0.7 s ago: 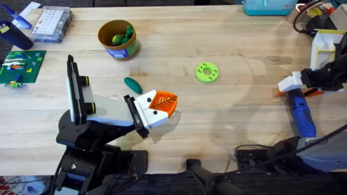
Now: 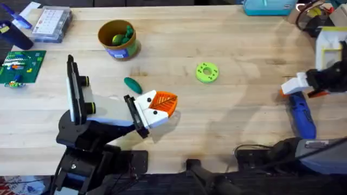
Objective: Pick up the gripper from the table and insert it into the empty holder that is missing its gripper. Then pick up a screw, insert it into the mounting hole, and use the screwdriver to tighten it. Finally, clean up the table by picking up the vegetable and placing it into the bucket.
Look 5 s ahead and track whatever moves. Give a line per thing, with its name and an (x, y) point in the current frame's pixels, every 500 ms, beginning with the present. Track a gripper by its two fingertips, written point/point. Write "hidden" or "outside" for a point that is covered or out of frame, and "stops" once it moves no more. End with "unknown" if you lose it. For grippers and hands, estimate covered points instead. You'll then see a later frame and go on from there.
robot's right gripper: (283, 96)/(308, 96) (292, 104)/(323, 106) (282, 97)/(308, 100) (284, 100)/(310, 103) (283, 105)/(309, 106) (283, 104)/(308, 105) (283, 103)/(309, 103) (282, 100)/(307, 99) (280, 103)/(304, 102) (276, 104)/(299, 103) (281, 106)/(306, 105)

